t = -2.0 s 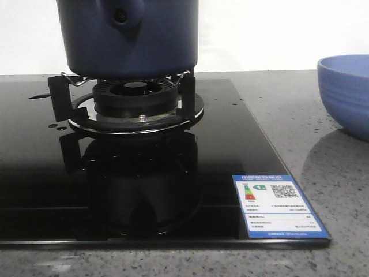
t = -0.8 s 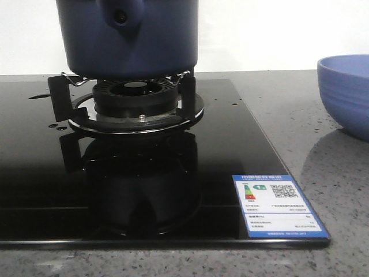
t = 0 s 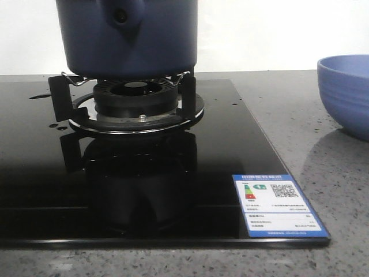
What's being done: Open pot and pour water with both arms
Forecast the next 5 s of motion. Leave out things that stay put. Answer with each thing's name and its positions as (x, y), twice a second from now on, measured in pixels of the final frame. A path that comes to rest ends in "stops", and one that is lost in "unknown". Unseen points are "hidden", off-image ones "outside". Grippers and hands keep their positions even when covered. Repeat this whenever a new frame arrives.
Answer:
light blue bowl: (349, 96) (349, 96) (349, 96) (349, 96) (340, 78) hidden hidden hidden hidden hidden hidden

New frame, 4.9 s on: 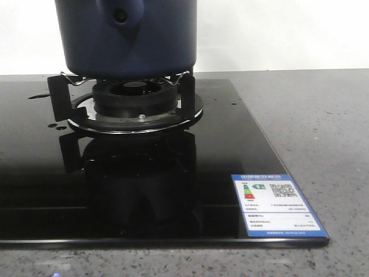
light blue bowl: hidden hidden hidden hidden (293, 3) (306, 29) (329, 72) (342, 98) stops

